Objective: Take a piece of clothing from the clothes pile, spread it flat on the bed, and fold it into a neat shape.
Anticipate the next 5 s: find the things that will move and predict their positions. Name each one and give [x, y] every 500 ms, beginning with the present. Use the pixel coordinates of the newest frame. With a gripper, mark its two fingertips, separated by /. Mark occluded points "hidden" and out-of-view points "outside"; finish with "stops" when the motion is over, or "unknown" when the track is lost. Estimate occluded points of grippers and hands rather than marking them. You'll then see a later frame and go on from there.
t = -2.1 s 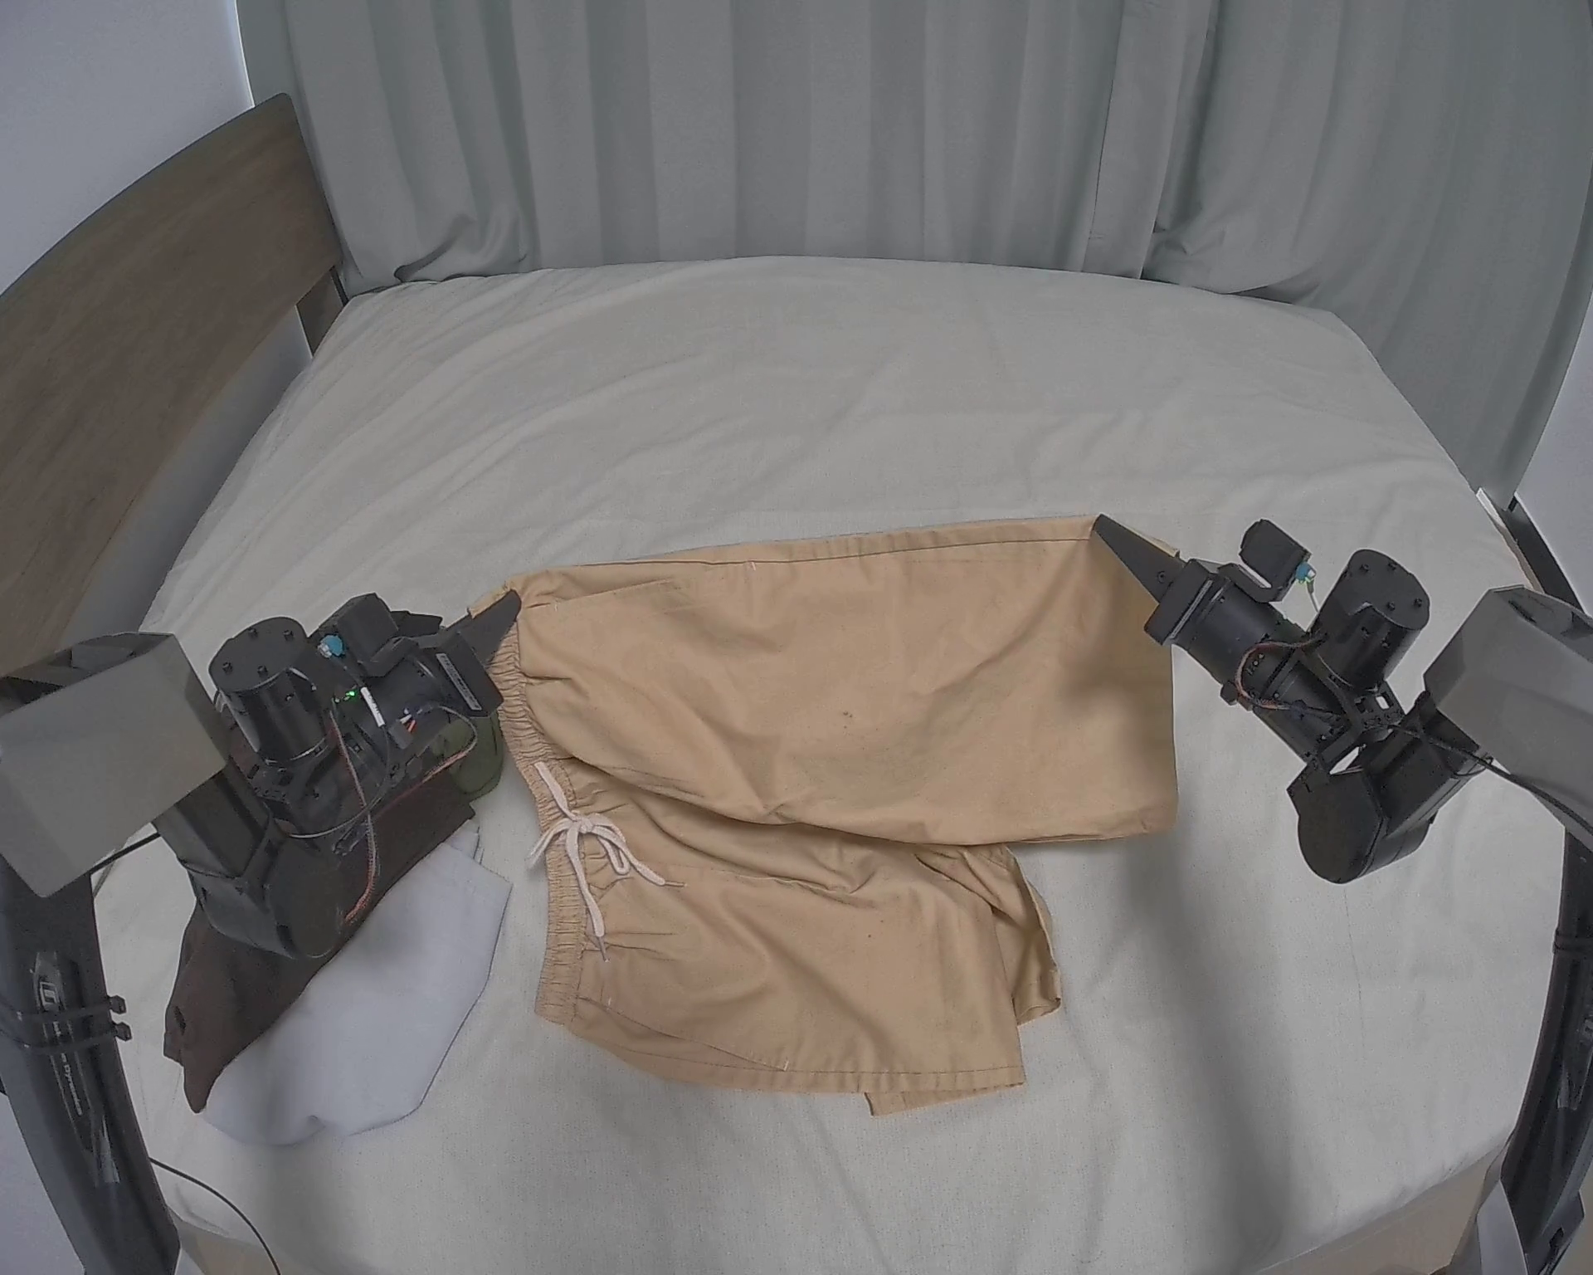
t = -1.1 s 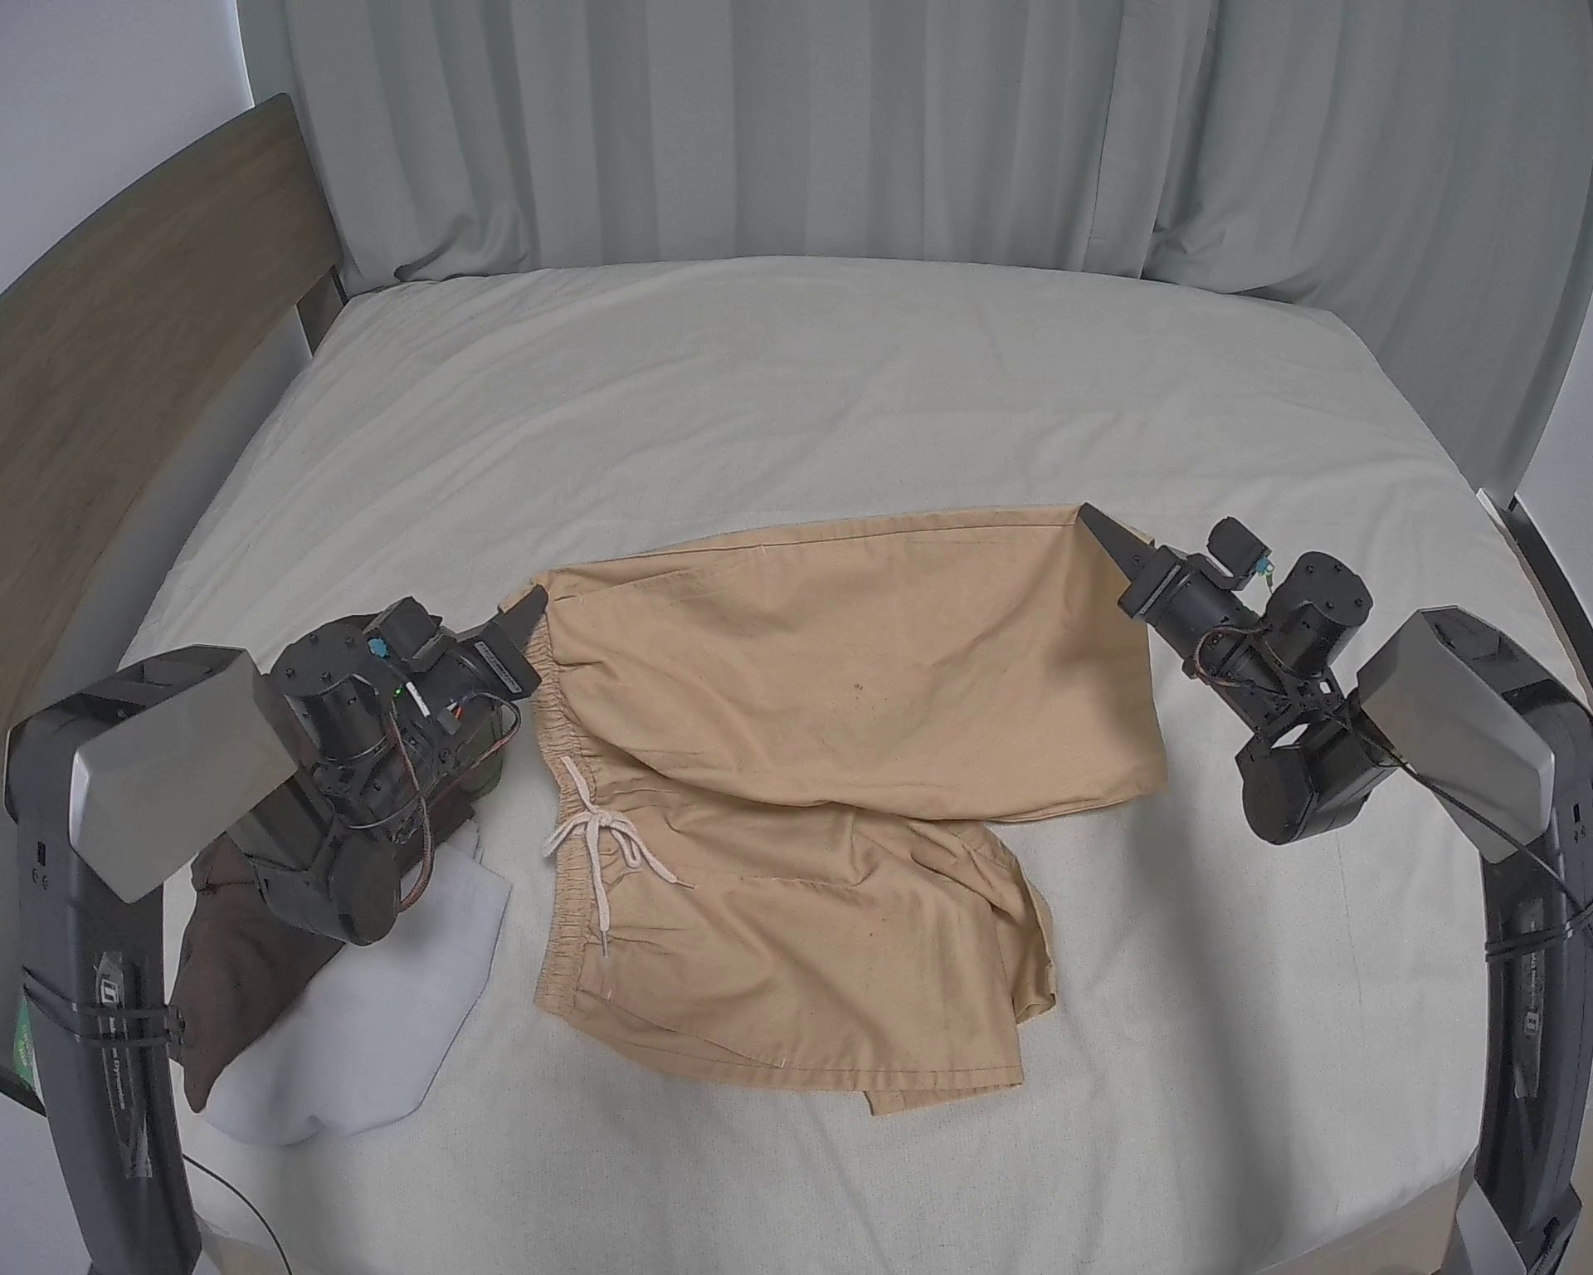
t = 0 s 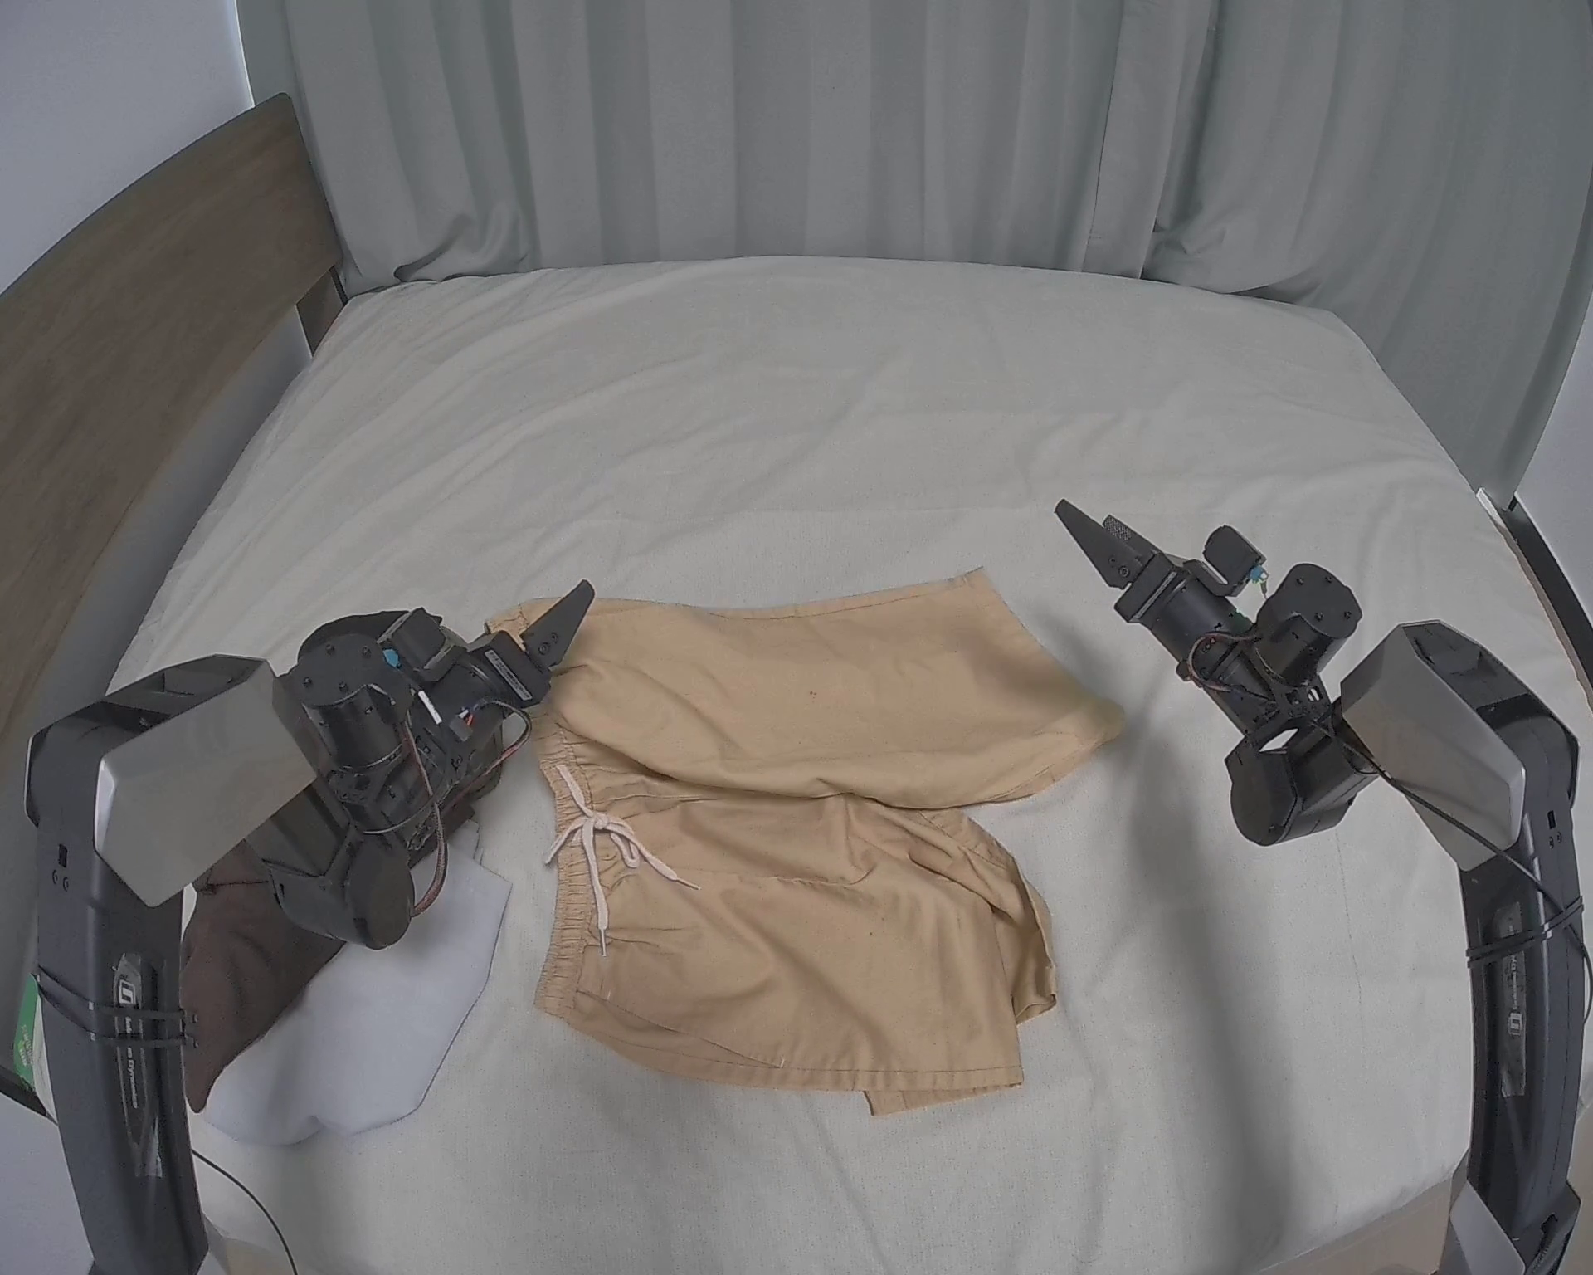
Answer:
robot's left gripper: [516, 624]/[587, 594] [515, 679]/[589, 649] [484, 708]/[538, 709] [461, 728]/[523, 791] [472, 761]/[535, 889] [474, 775]/[537, 902] [481, 789]/[543, 913] stops
robot's right gripper: [1064, 506]/[1110, 520] [1057, 599]/[1109, 613] [1093, 693]/[1144, 688] [1109, 746]/[1161, 713] [1090, 775]/[1143, 732] [1068, 844]/[1127, 797] [1048, 910]/[1113, 868] [1032, 969]/[1099, 933] [1023, 980]/[1091, 950] [1048, 974]/[1066, 966] [1093, 923]/[1097, 922]

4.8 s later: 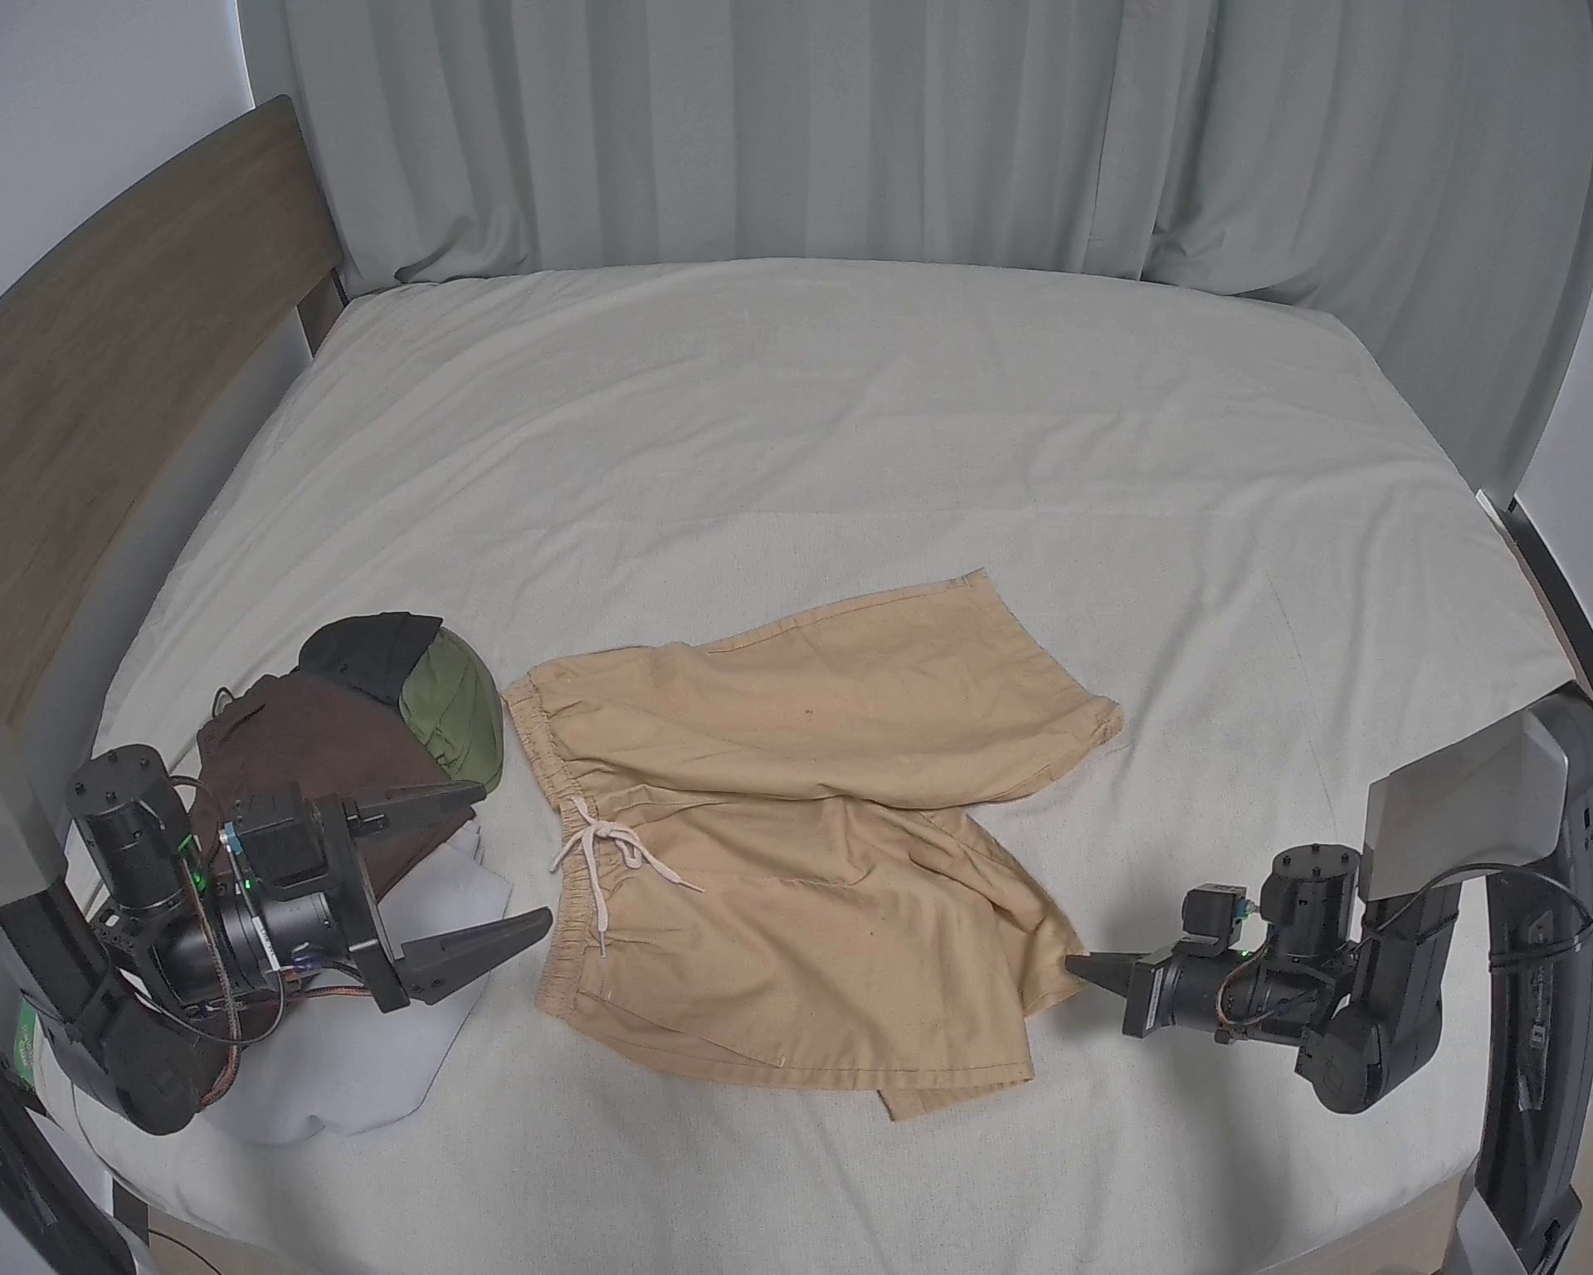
tan drawstring shorts: [809, 839] [819, 842] [831, 842] stops
robot's left gripper: [483, 796]/[545, 917] [483, 796]/[545, 918] [485, 801]/[547, 924] [488, 810]/[549, 932] [489, 815]/[550, 937] [493, 827]/[554, 945] [492, 849]/[551, 959] [495, 887]/[557, 979] [481, 909]/[551, 969] [493, 941]/[562, 994] [506, 973]/[575, 1014]
robot's right gripper: [1070, 956]/[1074, 954] [1107, 889]/[1111, 888] [1132, 821]/[1136, 820] [1142, 760]/[1146, 759] [1137, 762]/[1145, 760] [1088, 769]/[1158, 743] [1040, 839]/[1111, 793] stops

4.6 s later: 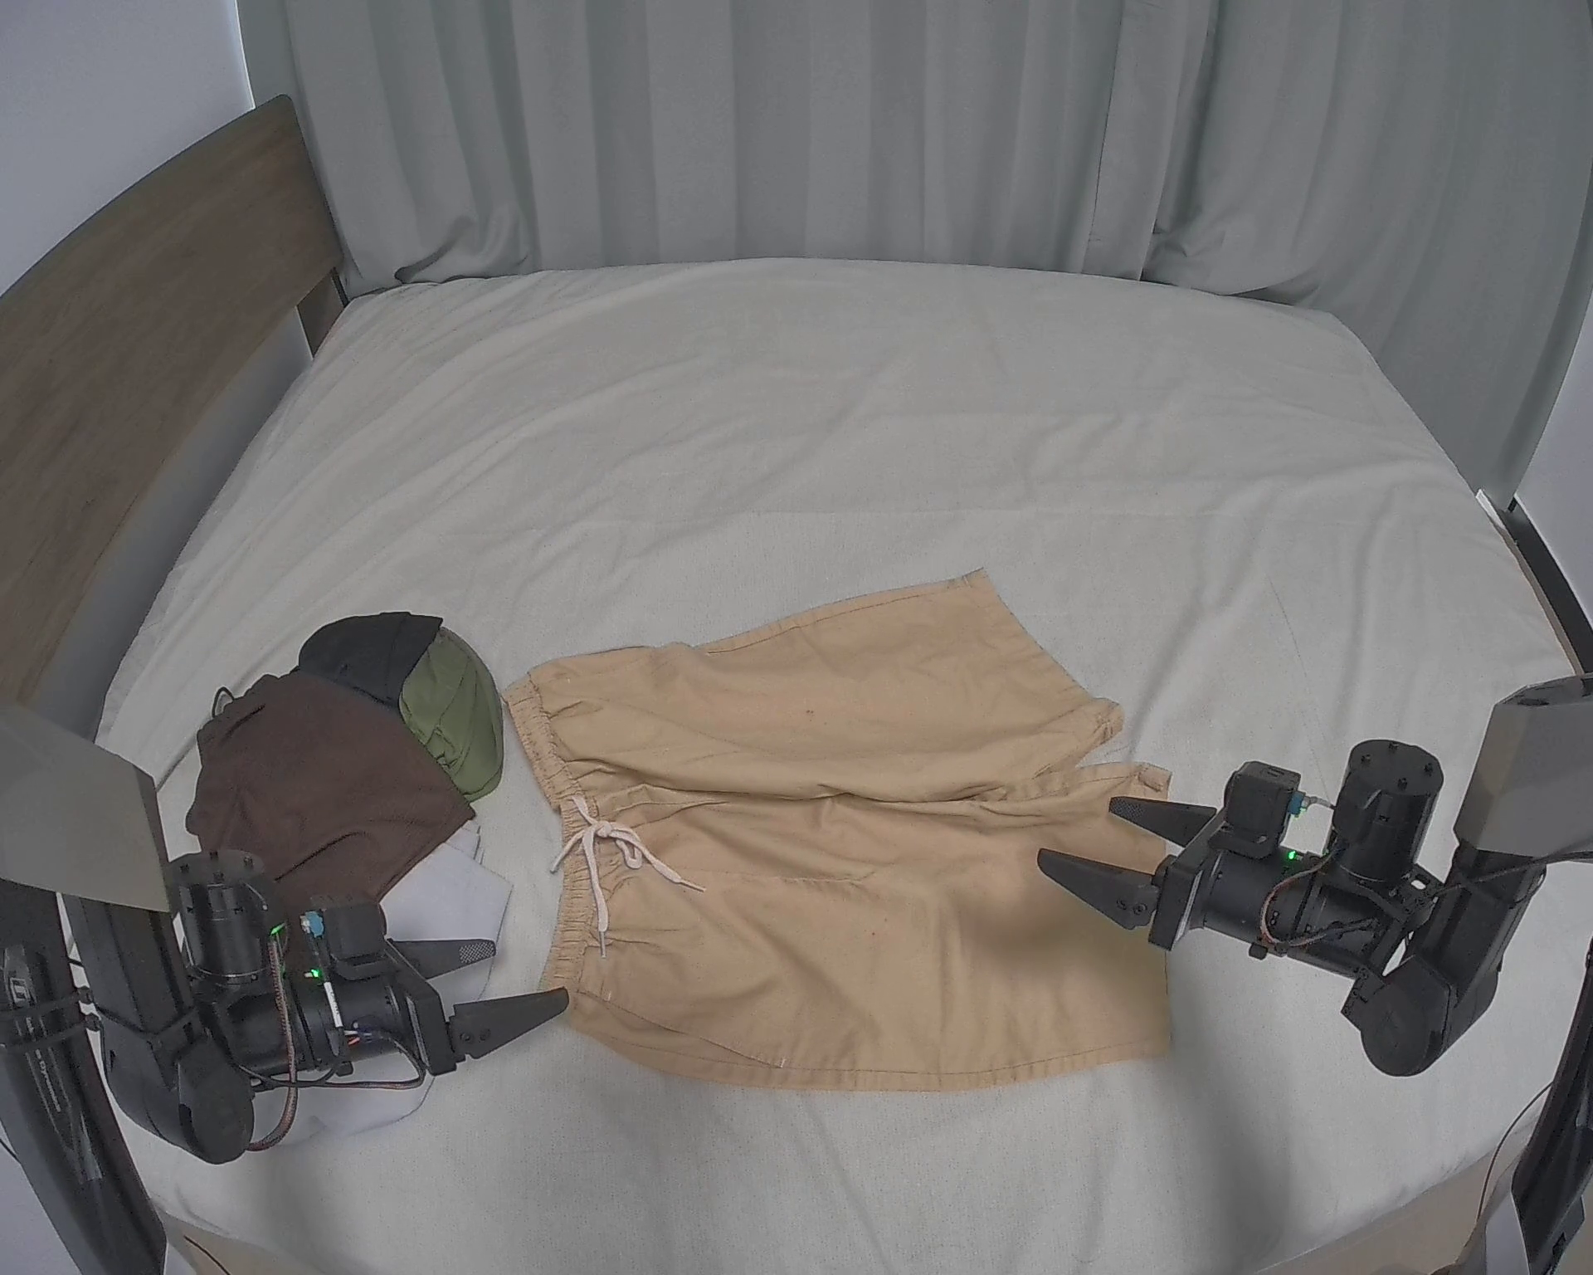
robot's left gripper: [495, 949]/[564, 999] [506, 975]/[574, 1014] [503, 970]/[568, 975] [529, 990]/[599, 990] [553, 985]/[623, 973] [586, 983]/[592, 981] stops
robot's right gripper: [1044, 850]/[1114, 800] [1046, 850]/[1116, 800] [1047, 850]/[1117, 800] [1049, 848]/[1119, 799] [1049, 849]/[1119, 800] [1054, 859]/[1124, 811] [1073, 1008]/[1140, 956] [1103, 1053]/[1170, 1014] [1115, 1063]/[1180, 1032] [1104, 1075]/[1160, 1048] [1112, 1068]/[1159, 1040]

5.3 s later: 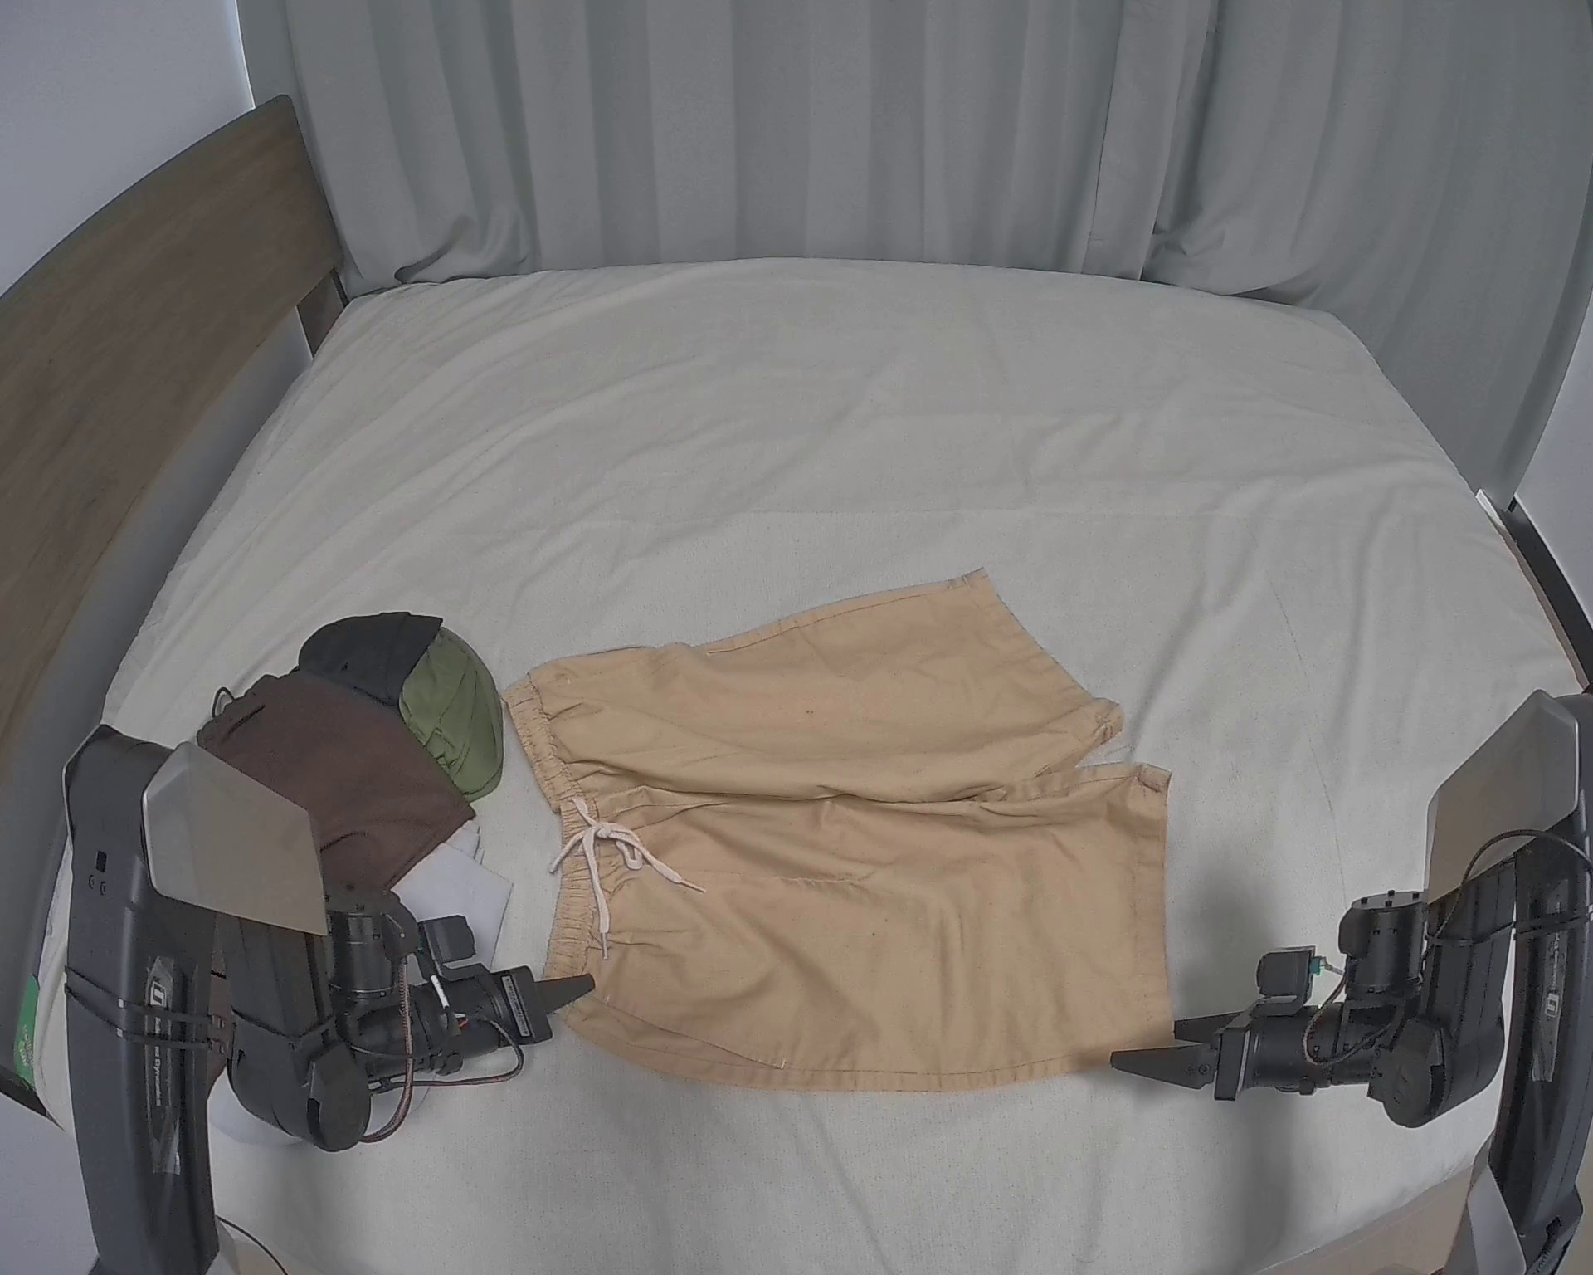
tan drawstring shorts: [844, 842] [844, 842] [844, 842] [844, 842] [844, 842] [843, 859] [842, 876] [839, 887] stops
robot's left gripper: [586, 986]/[592, 985] [586, 986]/[592, 985] [586, 987]/[592, 987] [586, 987]/[592, 986] [586, 987]/[592, 987] [582, 1018]/[587, 1018] [560, 1054]/[566, 1056] [557, 1056]/[563, 1058] [554, 1084]/[559, 1086] [549, 1111]/[555, 1114] [553, 1079]/[559, 1082]
robot's right gripper: [1115, 1055]/[1162, 1027] [1138, 1035]/[1140, 1034] [1137, 1038]/[1144, 1034] [1114, 1041]/[1164, 1013] [1139, 1020]/[1141, 1019] [1141, 1046]/[1143, 1044] [1144, 1077]/[1147, 1075] [1145, 1079]/[1148, 1077] [1149, 1095]/[1151, 1093] [1153, 1094]/[1155, 1091] [1149, 1071]/[1152, 1069]

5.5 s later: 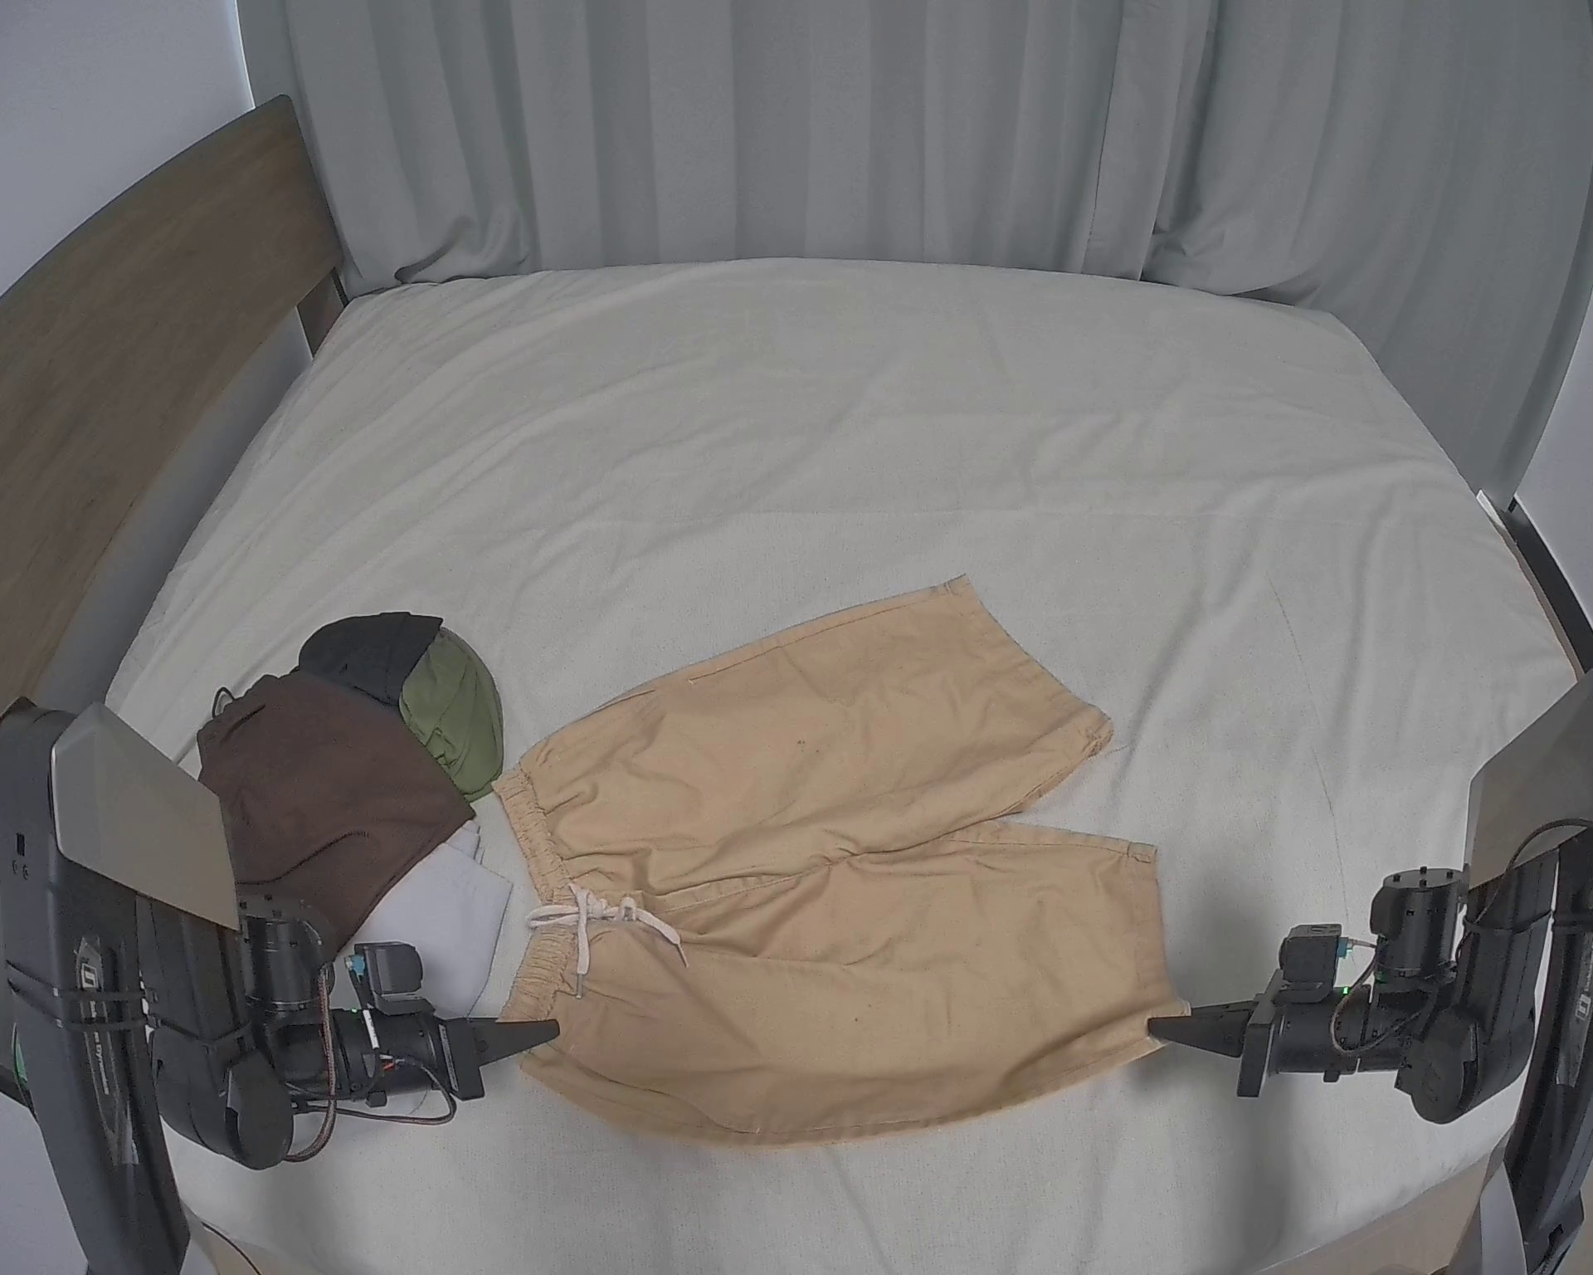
tan drawstring shorts: [824, 879] [822, 868] [821, 859] [820, 845] [816, 838] [817, 831] [819, 815] [819, 802] [821, 791] [824, 779] [824, 765]
robot's left gripper: [550, 1029]/[555, 1031] [545, 1006]/[550, 1007] [544, 987]/[550, 989] [544, 961]/[549, 961] [541, 942]/[546, 942] [538, 935]/[543, 935] [536, 923]/[541, 923] [536, 915]/[541, 914] [536, 912]/[542, 911] [531, 891]/[536, 890] [522, 869]/[528, 868]
robot's right gripper: [1153, 1022]/[1155, 1020] [1153, 1002]/[1156, 999] [1156, 971]/[1159, 968] [1165, 931]/[1167, 929] [1147, 901]/[1149, 900] [1136, 845]/[1138, 844] [1131, 782]/[1134, 781] [1129, 747]/[1132, 746] [1131, 712]/[1134, 712] [1124, 665]/[1127, 664] [1117, 607]/[1120, 606]

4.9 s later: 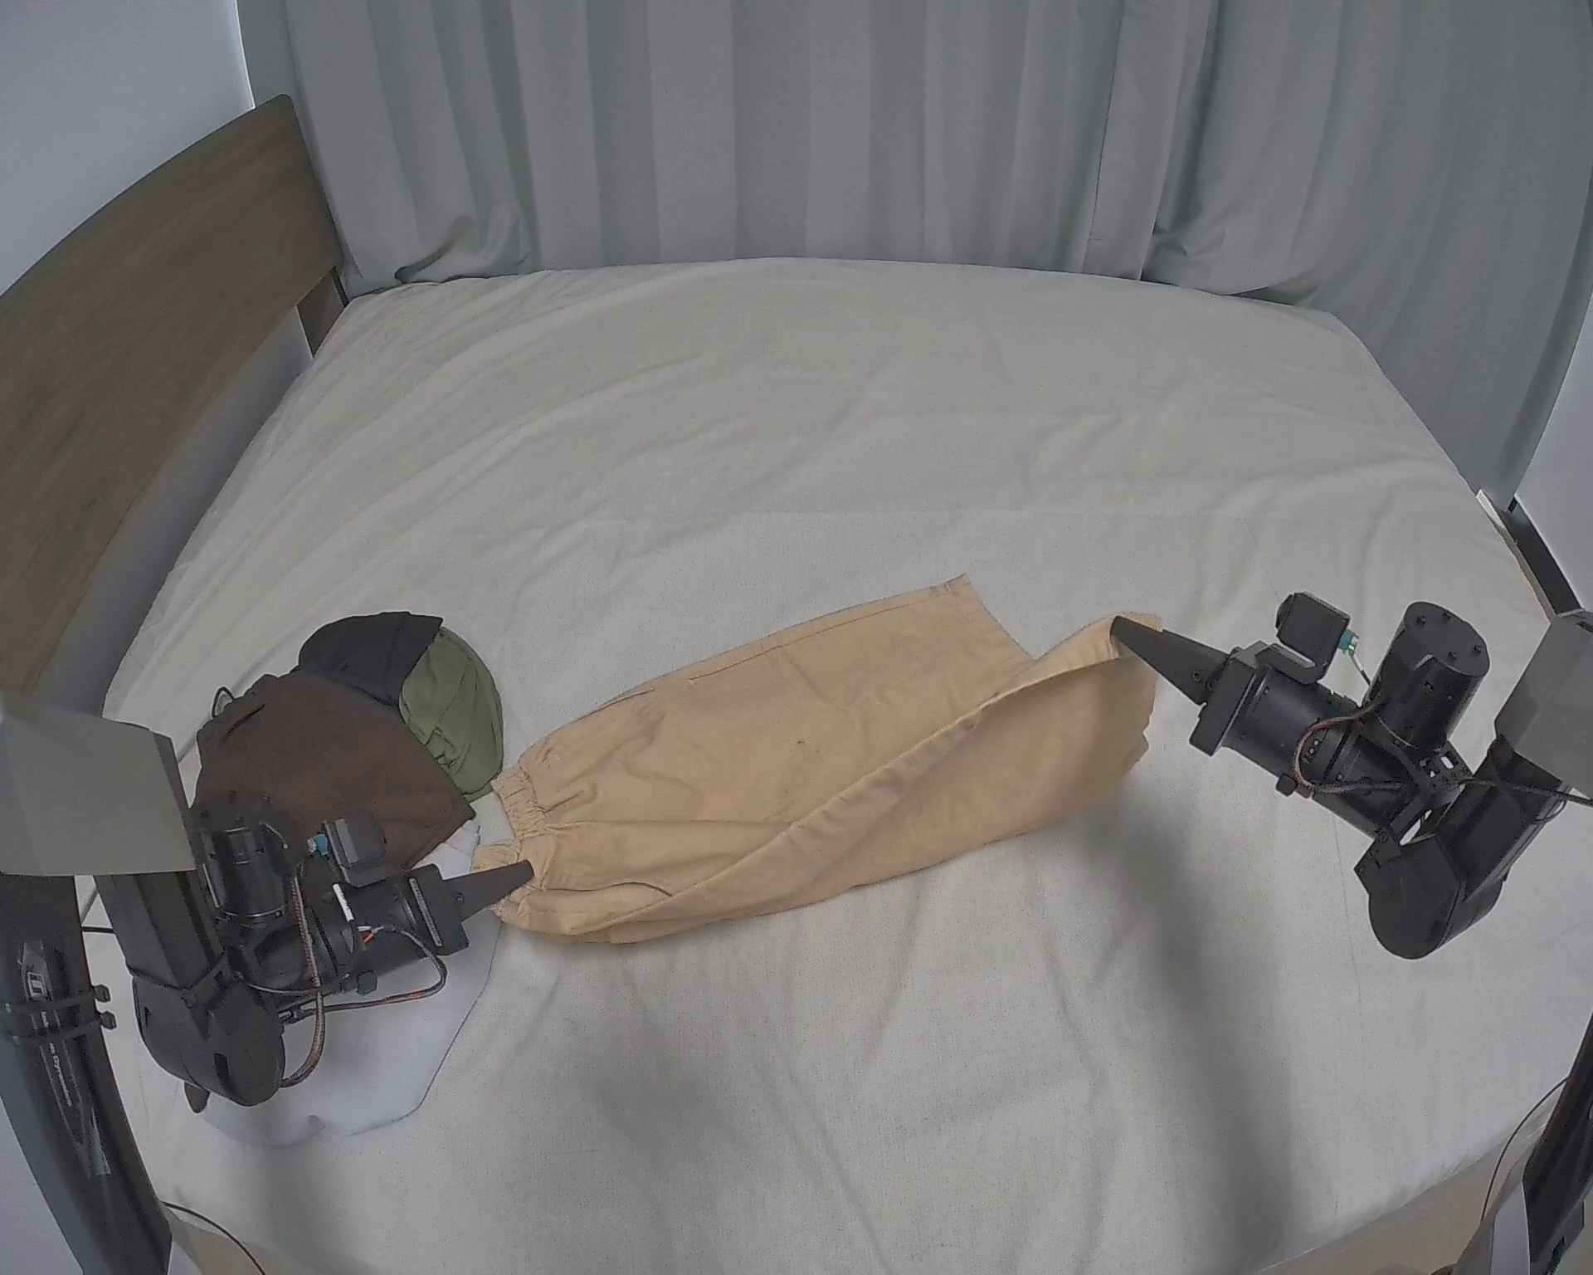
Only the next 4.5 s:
robot's left gripper: [523, 873]/[528, 873] [518, 846]/[523, 844] [517, 833]/[522, 831] [517, 829]/[523, 827] [514, 814]/[519, 811] stops
robot's right gripper: [1119, 621]/[1122, 620] [1111, 567]/[1114, 567] [1118, 592]/[1121, 592] [1107, 555]/[1110, 555] [1092, 561]/[1095, 561] [1073, 544]/[1075, 544] [1046, 520]/[1049, 521] [1035, 528]/[1037, 528] [1027, 543]/[1030, 544] [1020, 547]/[1023, 548]

